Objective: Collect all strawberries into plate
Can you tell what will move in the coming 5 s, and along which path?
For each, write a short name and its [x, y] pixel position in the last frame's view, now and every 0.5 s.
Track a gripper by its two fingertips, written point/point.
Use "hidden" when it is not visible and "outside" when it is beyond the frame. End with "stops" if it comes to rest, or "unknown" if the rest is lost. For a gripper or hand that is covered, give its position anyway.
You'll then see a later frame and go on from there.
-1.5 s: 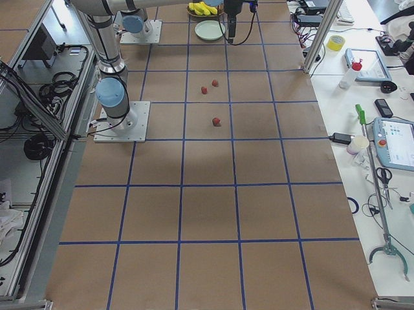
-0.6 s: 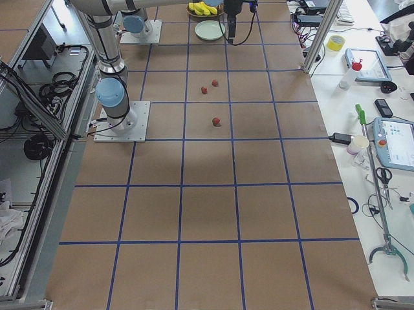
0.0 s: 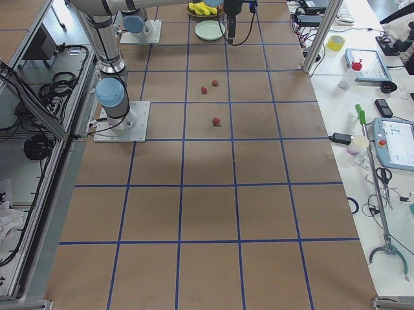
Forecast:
robot's right gripper: [230, 30]/[230, 43] [230, 30]/[230, 43] [230, 30]/[230, 43] [230, 30]/[230, 43] [230, 31]/[230, 43] [230, 31]/[230, 44] [228, 42]/[228, 54] [222, 64]/[223, 75] [217, 74]/[218, 84] [215, 78]/[216, 87] [216, 77]/[216, 81]

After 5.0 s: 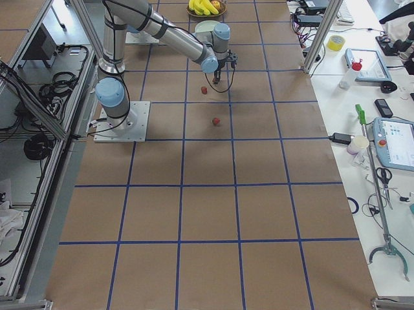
red strawberry: [215, 82] [213, 71] [212, 61] hidden hidden hidden hidden hidden hidden [211, 56] hidden
red strawberry: [204, 90] [204, 90] [204, 90] [204, 90] [204, 90] [204, 90] [204, 90] [207, 80] [210, 71] [213, 63] hidden
robot's right gripper: [216, 78]/[216, 82] [212, 58]/[211, 62] [211, 51]/[209, 56] [216, 48]/[213, 59] [218, 69]/[217, 80] [208, 85]/[206, 96] [205, 86]/[203, 95] [207, 82]/[207, 86] [213, 60]/[212, 64] [213, 55]/[212, 62] [221, 59]/[221, 70]

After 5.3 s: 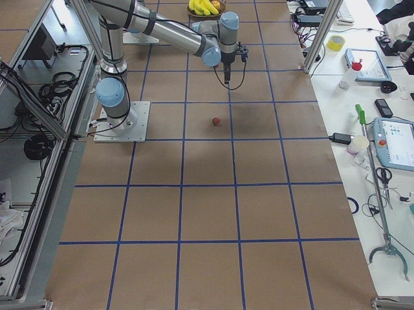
red strawberry: [216, 121] [216, 121] [216, 121] [216, 119] [217, 116] [217, 111] [218, 78] [217, 72] [216, 69] stops
robot's right gripper: [226, 71]/[226, 82] [222, 100]/[224, 113] [215, 111]/[217, 123] [218, 115]/[219, 125] [220, 118]/[220, 122] [221, 110]/[221, 113] [221, 78]/[221, 82] [223, 53]/[223, 57] [219, 52]/[219, 55] [222, 46]/[221, 58] [233, 47]/[232, 59]

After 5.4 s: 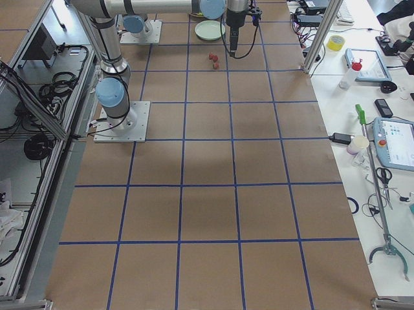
robot's left gripper: outside outside [219, 2]/[222, 10] [221, 23]/[220, 30] [222, 38]/[218, 43] [222, 50]/[216, 54] [218, 55]/[213, 59] [217, 57]/[213, 59] [224, 52]/[221, 53] [237, 24]/[235, 27] [229, 15]/[228, 17]
robot's right gripper: [233, 44]/[233, 56] [232, 35]/[234, 46] [233, 30]/[235, 41] [236, 31]/[238, 42] [236, 32]/[239, 43] [235, 32]/[238, 43] [234, 32]/[237, 44] [234, 32]/[237, 43] [233, 29]/[237, 41] [235, 27]/[238, 39] [239, 25]/[242, 37]

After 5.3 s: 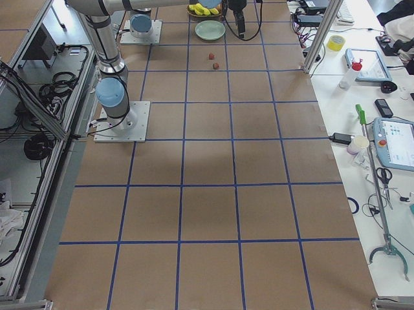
robot's left gripper: [222, 17]/[222, 19] [216, 19]/[216, 21] [212, 17]/[214, 22] [216, 15]/[221, 21] [217, 25]/[222, 32] [212, 40]/[219, 47] [209, 46]/[216, 53] [206, 50]/[214, 57] [207, 54]/[211, 58] [218, 45]/[221, 48] [222, 23]/[224, 26]
robot's right gripper: [239, 25]/[242, 38] [239, 25]/[243, 37] [239, 26]/[243, 38] [239, 27]/[242, 40] [240, 27]/[243, 40] [239, 29]/[242, 41] [237, 31]/[240, 44] stops

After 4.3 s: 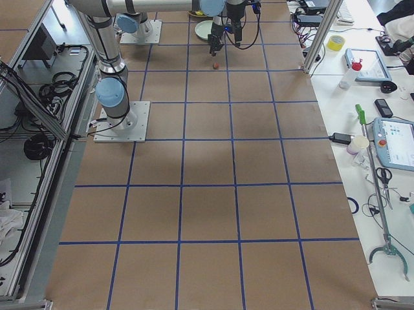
red strawberry: [213, 54] hidden hidden hidden [212, 31] stops
robot's left gripper: [211, 52]/[214, 55] [224, 31]/[226, 34] [216, 19]/[218, 22] [209, 22]/[210, 25] [211, 18]/[214, 25] [219, 24]/[224, 31] [219, 39]/[226, 46] [217, 54]/[224, 61] [216, 59]/[222, 67] [215, 62]/[221, 69] [216, 66]/[218, 69]

